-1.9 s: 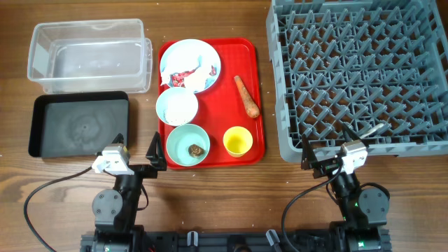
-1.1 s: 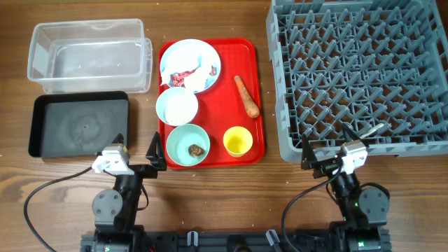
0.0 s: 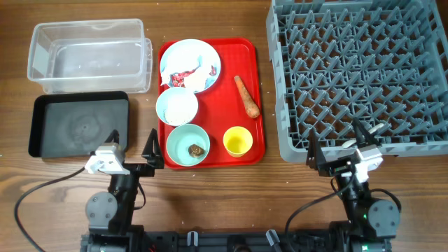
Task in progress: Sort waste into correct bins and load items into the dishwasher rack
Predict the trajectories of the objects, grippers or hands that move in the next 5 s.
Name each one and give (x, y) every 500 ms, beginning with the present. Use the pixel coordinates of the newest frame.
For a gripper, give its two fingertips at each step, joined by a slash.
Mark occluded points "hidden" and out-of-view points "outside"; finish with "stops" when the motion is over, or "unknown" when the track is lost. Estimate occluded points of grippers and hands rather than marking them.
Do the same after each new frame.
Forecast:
crumpled white napkin with red wrapper: (188, 71) (188, 71) (188, 71) (188, 71) (189, 71) (194, 68) (179, 25) (140, 38) (104, 61) stops
light blue plate: (190, 66) (190, 66) (190, 66) (190, 66) (190, 66) (200, 67) stops
robot's left gripper: (118, 131)/(153, 130) (110, 105)/(149, 101) (116, 75)/(156, 69) (147, 40)/(183, 41) (174, 64)/(203, 71) (191, 70)/(191, 70) (181, 30)/(181, 30) (89, 42)/(98, 40) (74, 43)/(107, 33) (149, 84)/(181, 76) (189, 110)/(207, 107)
robot's right gripper: (312, 129)/(352, 118) (316, 113)/(358, 100) (307, 68)/(346, 55) (296, 77)/(330, 70) (295, 82)/(329, 75) (294, 83)/(328, 76) (294, 82)/(327, 76) (295, 82)/(327, 76) (295, 82)/(327, 76) (293, 83)/(325, 77) (292, 86)/(325, 80)

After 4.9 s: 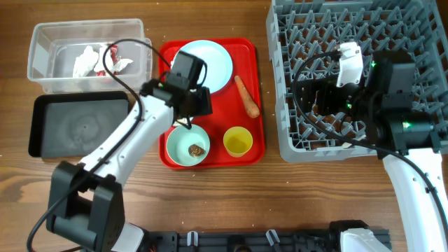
light blue bowl: (177, 106) (177, 106) (177, 107) (169, 107) (131, 107) (92, 114) (78, 102) (81, 103) (122, 96) (182, 93) (177, 104)
white rice: (179, 112) hidden (179, 112) (178, 113) hidden (79, 139) (84, 135) stops
robot's left gripper: (190, 106)/(209, 104) (191, 109)/(205, 108) (186, 94)/(199, 94) (199, 109)/(199, 109) (149, 97)/(149, 97) (85, 110)/(85, 110) (68, 94)/(68, 94) (71, 96)/(71, 96) (119, 77)/(119, 77) (206, 95)/(206, 95) (187, 103)/(207, 105)
robot's right gripper: (292, 85)/(325, 79) (292, 86)/(325, 80) (292, 86)/(325, 81) (292, 86)/(325, 81) (292, 84)/(325, 79) (292, 85)/(325, 79) (292, 84)/(325, 79) (292, 87)/(324, 82) (292, 92)/(324, 87) stops

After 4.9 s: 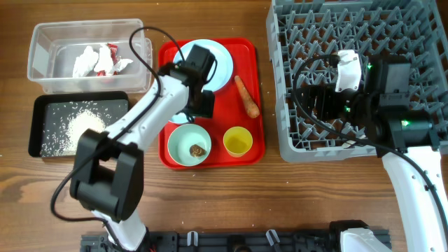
green bowl: (189, 145) (189, 145) (167, 136) (118, 127) (87, 128) (100, 114) (178, 127) (177, 146) stops
brown food scrap: (197, 150) (197, 150) (170, 143) (126, 132) hidden (81, 137) (81, 137) (81, 137) (81, 137) (81, 137) hidden
yellow cup: (238, 141) (238, 141) (238, 141) (238, 141) (238, 141) (238, 141) (238, 141) (238, 141) (238, 141) (234, 140) (212, 76)
robot's left gripper: (186, 109)/(208, 112) (203, 138)/(220, 140) (209, 141)/(209, 141) (125, 114)/(125, 114) (82, 117)/(82, 117) (84, 101)/(84, 101) (195, 123)/(195, 123) (192, 151)/(207, 154) (209, 130)/(229, 133) (224, 137)/(225, 137) (203, 77)/(203, 77)
robot's right gripper: (293, 93)/(325, 89) (293, 94)/(326, 90) (293, 93)/(326, 90) (293, 91)/(326, 87) (293, 92)/(326, 88) (293, 92)/(326, 88) (293, 92)/(326, 88) (293, 91)/(326, 87) (291, 91)/(323, 87) (291, 90)/(323, 86) (272, 76)/(292, 62)

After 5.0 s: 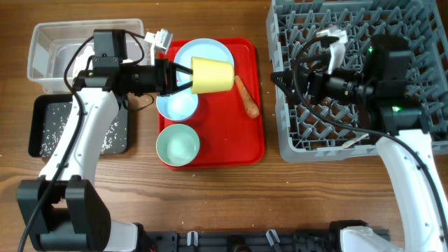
yellow cup: (212, 76) (217, 79) (223, 79) (246, 70) (333, 86) (330, 127) (323, 133) stops
carrot: (246, 97) (246, 97) (246, 97) (246, 97) (246, 97) (246, 97) (246, 97) (246, 97) (241, 96) (205, 95) (122, 124)
robot's left gripper: (203, 77)/(203, 77) (214, 81)/(214, 81) (215, 82)/(215, 82) (219, 83)/(216, 83) (192, 94)/(213, 87) (177, 97)/(204, 90) (201, 84)/(233, 88) (225, 88)/(251, 85) (247, 92)/(250, 92) (187, 68)/(189, 68) (66, 120)/(67, 118)
robot's right gripper: (272, 76)/(292, 62) (231, 102)/(232, 76) (219, 96)/(222, 74) (232, 86)/(235, 71) (332, 87)/(351, 93) (320, 121)/(344, 125) (327, 87)/(367, 96) (328, 88)/(368, 97) (328, 89)/(368, 97) (328, 85)/(368, 93) (327, 84)/(368, 91)

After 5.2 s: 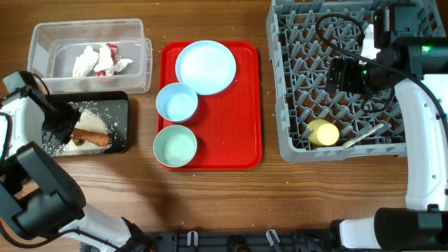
light blue bowl: (177, 102) (177, 102) (177, 102) (197, 87) (231, 63) (264, 38) hidden (319, 15) (309, 23) (299, 31) (291, 37)
robot's left gripper: (73, 136)/(80, 122) (82, 118)/(103, 96) (105, 107)/(137, 85) (72, 111)/(97, 81) stops
robot's right gripper: (327, 84)/(368, 91) (223, 70)/(258, 62) (191, 98)/(214, 97) (195, 109)/(202, 109) (211, 84)/(212, 84) (296, 33)/(296, 33) (318, 3)/(319, 3) outside outside (275, 19)/(287, 0) (244, 65)/(263, 38)

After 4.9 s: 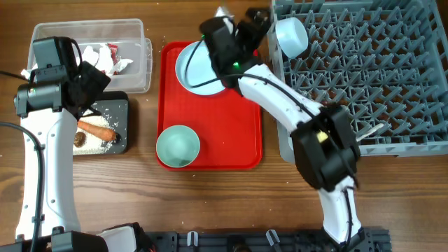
green bowl: (178, 146) (178, 146) (178, 146) (178, 144) (199, 125) (232, 101) hidden (333, 54) (318, 63) (299, 87) (299, 87)
robot's right gripper: (253, 39)/(268, 13) (203, 118)/(228, 113) (199, 137)/(220, 136) (198, 139)/(201, 139) (214, 134)/(215, 134) (279, 86)/(279, 86) (350, 64)/(350, 64) (344, 47)/(344, 47) (322, 50)/(322, 50) (279, 62)/(294, 35) (219, 104)/(248, 86)

